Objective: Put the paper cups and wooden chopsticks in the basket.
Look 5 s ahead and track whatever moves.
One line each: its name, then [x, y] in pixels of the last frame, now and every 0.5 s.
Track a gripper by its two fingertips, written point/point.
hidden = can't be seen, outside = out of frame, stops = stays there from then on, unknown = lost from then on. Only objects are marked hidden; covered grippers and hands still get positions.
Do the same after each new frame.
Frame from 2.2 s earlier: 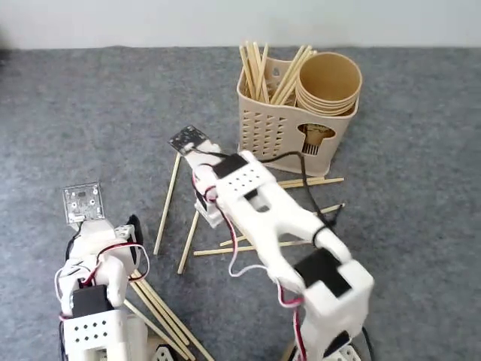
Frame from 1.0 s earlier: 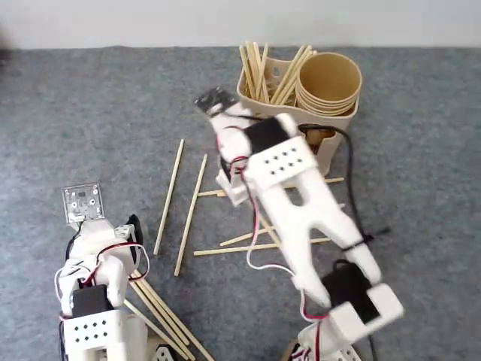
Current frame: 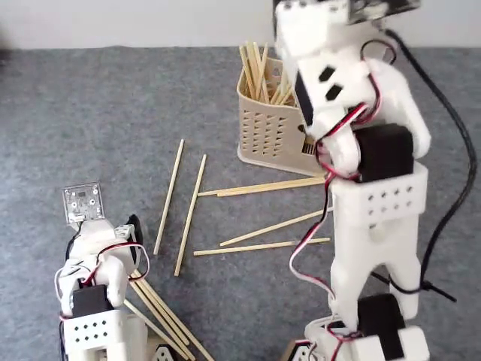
wooden chopstick: [295, 38] [283, 56] [271, 74] [259, 92] stops
wooden chopstick: [283, 225] [283, 225] [283, 225] [283, 225] [283, 225] [283, 225] [283, 225] [285, 231] [287, 252] [287, 246] [289, 176]
wooden chopstick: [262, 247] [262, 247] [262, 247] [262, 247] [262, 247] [262, 247] [262, 247] [262, 242] [266, 245] [270, 229] [279, 151]
right gripper: [289, 0]/[301, 0] [289, 25]/[306, 23] [289, 50]/[312, 46] [289, 75]/[317, 69] [279, 156]/[304, 144] [262, 208]/[284, 191] [240, 242]/[258, 219] [234, 251]/[242, 236] [244, 240]/[251, 232] [250, 213]/[258, 207] [263, 132]/[275, 127]

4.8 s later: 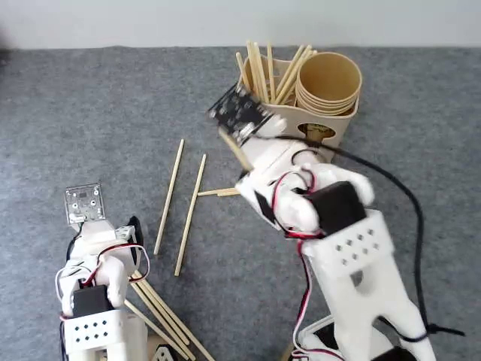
wooden chopstick: [286, 218] [295, 113] [296, 61] [274, 75] [260, 93] [260, 96] stops
wooden chopstick: [271, 197] [292, 83] [300, 39] [276, 65] [262, 90] stops
left gripper: [120, 224]/[134, 217] [120, 224]/[134, 217] [120, 224]/[134, 217] [120, 224]/[134, 217] [119, 227]/[133, 220] [118, 231]/[131, 224] [116, 235]/[130, 229] [109, 248]/[125, 244] [105, 261]/[125, 257] [109, 269]/[139, 263] [114, 274]/[147, 268]
right gripper: [250, 178]/[259, 171] [282, 63]/[298, 59] [295, 7]/[311, 6] [287, 12]/[317, 19] [285, 58]/[323, 65] [287, 120]/[321, 121] [289, 182]/[319, 178] [292, 221]/[316, 217] [296, 252]/[315, 248] [304, 250]/[322, 247] [310, 248]/[328, 247]

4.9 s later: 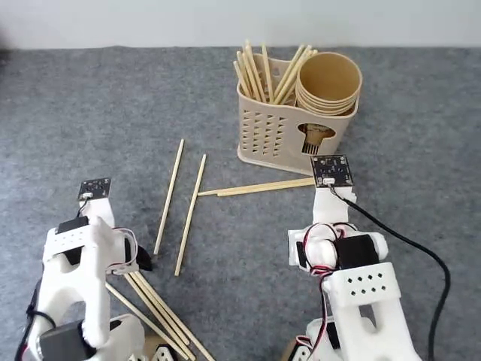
wooden chopstick: [154, 310] [141, 302] [147, 272] [157, 236] [160, 205] [154, 141] [187, 56] [226, 33] [248, 78] [254, 105] [254, 106]
wooden chopstick: [149, 295] [138, 289] [148, 260] [162, 238] [157, 224] [174, 232] stops
wooden chopstick: [171, 314] [153, 311] [163, 295] [175, 283] stops
wooden chopstick: [140, 314] [139, 309] [140, 305] stops
left gripper: [113, 275]/[150, 269] [121, 269]/[134, 267] [138, 236]/[146, 235] [151, 197]/[160, 196] [146, 154]/[153, 153] [137, 91]/[146, 89] [161, 26]/[172, 25] [206, 11]/[218, 11] [207, 26]/[235, 28] [170, 93]/[206, 96] [156, 186]/[190, 193]
right gripper: [310, 248]/[328, 247] [310, 248]/[328, 247] [310, 248]/[328, 247] [310, 248]/[328, 247] [309, 248]/[327, 247] [303, 249]/[321, 248] [302, 251]/[320, 251] [301, 253]/[319, 252] [301, 253]/[319, 252] [300, 256]/[318, 255] [299, 256]/[317, 256]

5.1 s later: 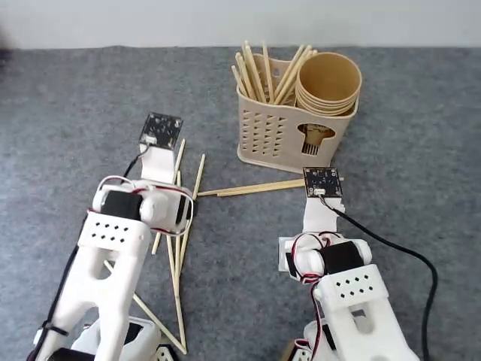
wooden chopstick: [177, 233] [177, 233] [177, 231] [177, 229] [180, 212] [180, 151] [193, 65] [226, 32] [253, 65] [257, 86] [256, 90]
wooden chopstick: [175, 283] [175, 283] [174, 281] [174, 280] [167, 275] stops
wooden chopstick: [191, 215] [191, 215] [187, 215] [184, 214] [185, 210] stops
left gripper: [154, 205]/[188, 212] [149, 232]/[183, 238] [158, 235]/[182, 240] [168, 239]/[182, 241] [173, 221]/[182, 223] [175, 164]/[184, 165] [188, 71]/[197, 71] [219, 23]/[230, 23] [246, 66]/[259, 70] [234, 84]/[260, 86] [207, 126]/[237, 129]

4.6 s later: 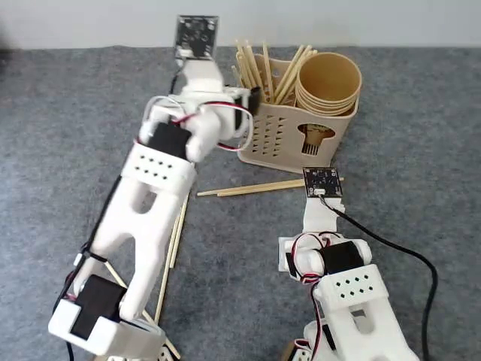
wooden chopstick: [184, 208] [184, 208] [184, 208] [184, 208] [181, 209] [175, 171] [187, 87] [240, 35] [254, 52] [252, 76] [250, 99]
left gripper: [229, 86]/[259, 88] [202, 136]/[231, 139] [174, 186]/[204, 191] [166, 214]/[193, 220] [171, 220]/[187, 224] [169, 185]/[178, 186] [185, 98]/[196, 96] [236, 38]/[246, 36] [253, 49]/[278, 53] [207, 103]/[237, 107] [149, 164]/[179, 167]

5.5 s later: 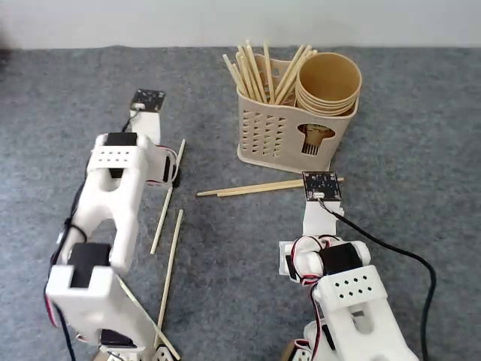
wooden chopstick: [168, 196] [162, 195] [164, 158] [170, 108] [209, 32] [249, 27] [258, 55] [258, 81] [258, 96] stops
left gripper: [152, 183]/[177, 186] [159, 185]/[168, 186] [161, 150]/[169, 151] [167, 102]/[175, 102] [204, 29]/[214, 28] [243, 19]/[252, 19] [220, 50]/[233, 49] [138, 83]/[161, 81] [79, 143]/[104, 138] [67, 214]/[85, 206] [71, 229]/[89, 223]
right gripper: [299, 259]/[317, 259] [299, 259]/[317, 259] [299, 259]/[317, 259] [299, 259]/[317, 259] [299, 259]/[317, 259] [299, 259]/[317, 259] [300, 256]/[318, 255] [302, 247]/[320, 245] [290, 235]/[307, 227] [263, 215]/[274, 199] [252, 202]/[260, 180]

